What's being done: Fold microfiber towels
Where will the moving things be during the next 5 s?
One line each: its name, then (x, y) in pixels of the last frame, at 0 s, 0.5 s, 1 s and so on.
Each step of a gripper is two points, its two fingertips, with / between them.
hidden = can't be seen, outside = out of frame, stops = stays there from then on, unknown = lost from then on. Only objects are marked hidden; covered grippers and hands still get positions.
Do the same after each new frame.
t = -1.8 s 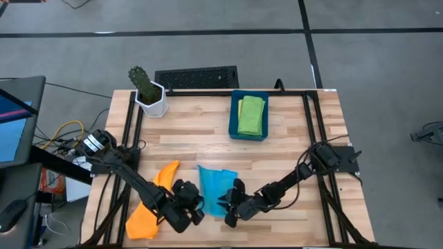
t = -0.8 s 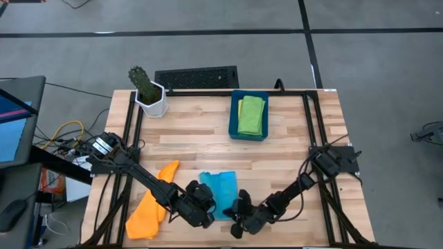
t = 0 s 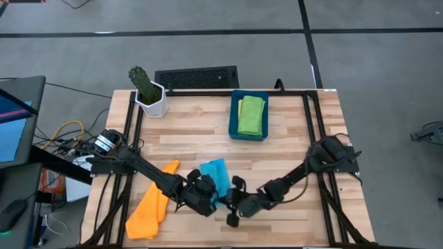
robot's left gripper: (215, 191)/(215, 191) (220, 188)/(220, 188) (219, 188)/(219, 188) (222, 186)/(222, 186) (222, 187)/(222, 187) (223, 187)/(223, 187) (226, 191)/(226, 191) (228, 192)/(228, 192) (229, 192)/(229, 192) (228, 190)/(232, 196) (213, 183)/(217, 188)
robot's right gripper: (216, 200)/(216, 199) (218, 208)/(218, 207) (216, 203)/(216, 202) (215, 202)/(215, 201) (214, 206)/(214, 205) (232, 206)/(232, 206) (230, 206)/(231, 206) (229, 207)/(229, 206) (229, 207)/(230, 206) (234, 217)/(234, 216) (220, 206)/(220, 205)

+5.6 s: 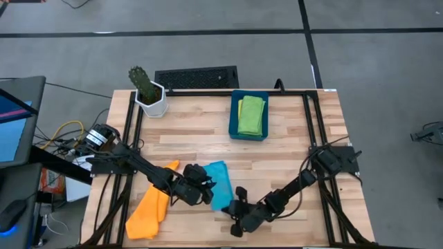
robot's left gripper: (212, 178)/(216, 183) (215, 180)/(219, 185) (218, 186)/(222, 190) (215, 182)/(219, 187) (220, 183)/(223, 188) (219, 205)/(219, 206) (221, 209)/(221, 209) stops
robot's right gripper: (222, 211)/(222, 210) (230, 197)/(230, 196) (229, 198)/(229, 197) (227, 201)/(228, 201) (228, 200)/(228, 199) (228, 199)/(228, 198) (223, 194)/(223, 193) (213, 177)/(213, 177) (203, 171)/(203, 171) (201, 173)/(201, 172) (202, 165)/(202, 165)

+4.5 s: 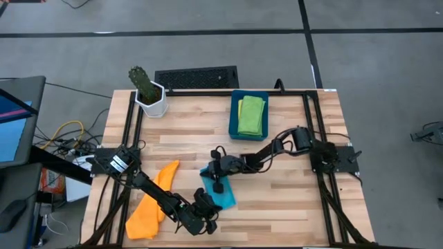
blue microfiber towel: (217, 186) (218, 186) (218, 186) (221, 185) (222, 185) (222, 185) (223, 184) (226, 185) (228, 188) stops
robot's left gripper: (221, 209)/(221, 209) (221, 209)/(221, 209) (221, 209)/(221, 209) (222, 209)/(222, 210) (224, 207)/(224, 208) (228, 191)/(228, 191) (228, 167)/(228, 167) (225, 168)/(225, 168) (221, 173)/(221, 173) (224, 168)/(224, 168) (220, 175)/(220, 175)
robot's right gripper: (201, 173)/(201, 172) (202, 165)/(202, 165) (221, 194)/(221, 194) (225, 197)/(225, 197) (227, 205)/(227, 205) (234, 212)/(234, 211) (243, 211)/(243, 210) (249, 207)/(249, 206) (267, 199)/(268, 199) (266, 200)/(269, 197) (249, 204)/(255, 201)

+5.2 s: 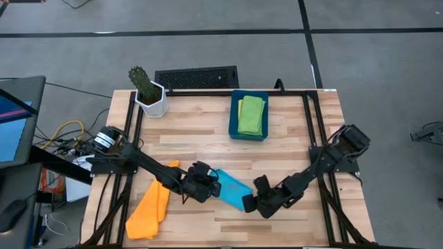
blue microfiber towel: (229, 189) (229, 189) (230, 183) (236, 179) (247, 153) (253, 128) (252, 118) (251, 114) stops
robot's left gripper: (218, 178)/(218, 178) (218, 185)/(218, 185) (220, 190)/(220, 190) (218, 182)/(218, 182) (213, 175)/(213, 175) (211, 175)/(211, 175) (209, 173)/(209, 173) (208, 169)/(208, 169) (186, 182)/(189, 185) (156, 201)/(160, 204) (156, 237)/(158, 241)
robot's right gripper: (245, 203)/(252, 200) (243, 197)/(250, 195) (245, 186)/(246, 185) (256, 176)/(256, 176) (264, 144)/(264, 144) (261, 111)/(261, 111) (259, 100)/(259, 99) (254, 97)/(254, 93) (248, 90)/(252, 79) (262, 97)/(268, 86) (266, 116)/(271, 105)

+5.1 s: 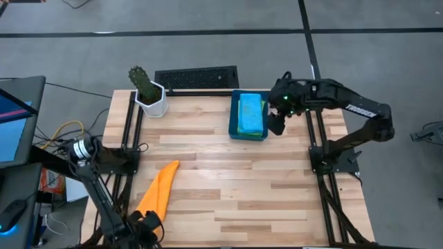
orange microfiber towel: (151, 205) (151, 205) (151, 205) (151, 205) (156, 207) (163, 217) (172, 217) (183, 212) (194, 206) (186, 218) (180, 227)
robot's left gripper: (153, 235)/(156, 240) (153, 233)/(155, 237) (153, 234)/(156, 238) (151, 226)/(153, 230) (153, 233)/(154, 233) (154, 244)/(154, 244) (152, 248)/(152, 248) (173, 231)/(173, 231) (185, 202)/(185, 202) (166, 227)/(166, 227) (159, 235)/(159, 235)
robot's right gripper: (265, 119)/(270, 107) (263, 125)/(268, 114) (263, 125)/(268, 114) (262, 125)/(267, 114) (248, 131)/(251, 119) (199, 162)/(196, 149) (171, 171)/(171, 160) (169, 173)/(170, 162) (181, 160)/(180, 148) (188, 177)/(183, 165) (180, 192)/(172, 182)

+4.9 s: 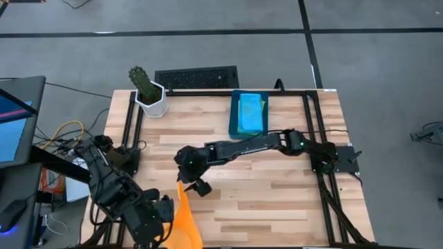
orange microfiber towel: (180, 227) (181, 227) (181, 227) (183, 213) (201, 173) (209, 165) (211, 148) (211, 166) (209, 188) stops
robot's left gripper: (158, 235)/(158, 235) (160, 237)/(160, 237) (160, 237)/(160, 237) (165, 230)/(165, 230) (179, 191)/(179, 191) (177, 149)/(177, 149) (173, 125)/(173, 125) (168, 188)/(168, 188) (161, 210)/(161, 210) (159, 195)/(159, 195) (157, 189)/(157, 189)
robot's right gripper: (184, 191)/(176, 181) (180, 190)/(173, 180) (178, 189)/(173, 183) (188, 178)/(187, 178) (227, 141)/(227, 141) (260, 136)/(260, 136) (265, 126)/(265, 126) (265, 184)/(265, 183) (258, 206)/(258, 206) (252, 183)/(252, 183) (246, 175)/(246, 175)

